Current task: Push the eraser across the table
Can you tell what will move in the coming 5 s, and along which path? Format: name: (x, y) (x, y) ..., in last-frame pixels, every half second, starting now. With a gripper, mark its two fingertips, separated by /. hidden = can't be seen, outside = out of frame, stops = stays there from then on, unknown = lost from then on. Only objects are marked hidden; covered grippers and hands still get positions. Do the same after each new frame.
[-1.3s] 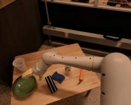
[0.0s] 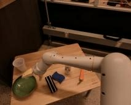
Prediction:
robot's right gripper: (37, 80)/(22, 78) (37, 80)/(22, 78) (37, 79)/(22, 78) (40, 76)/(25, 75) (41, 82)/(36, 82) (43, 92)/(41, 93) (49, 100)/(48, 100) (56, 99)/(55, 99) (55, 96)/(54, 96) (54, 95)/(53, 95) (54, 94)/(53, 93)

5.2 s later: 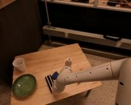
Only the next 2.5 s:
black and white striped eraser: (51, 84) (51, 81) (50, 78) (50, 75) (50, 73) (49, 70)
blue sponge: (58, 77) (58, 76) (58, 75) (57, 74) (57, 72) (56, 70)
robot's right gripper: (53, 93)/(52, 93) (51, 90)/(50, 90) (51, 87)/(50, 87) (51, 84)/(51, 84) (53, 80)/(52, 80) (51, 78)/(50, 78)

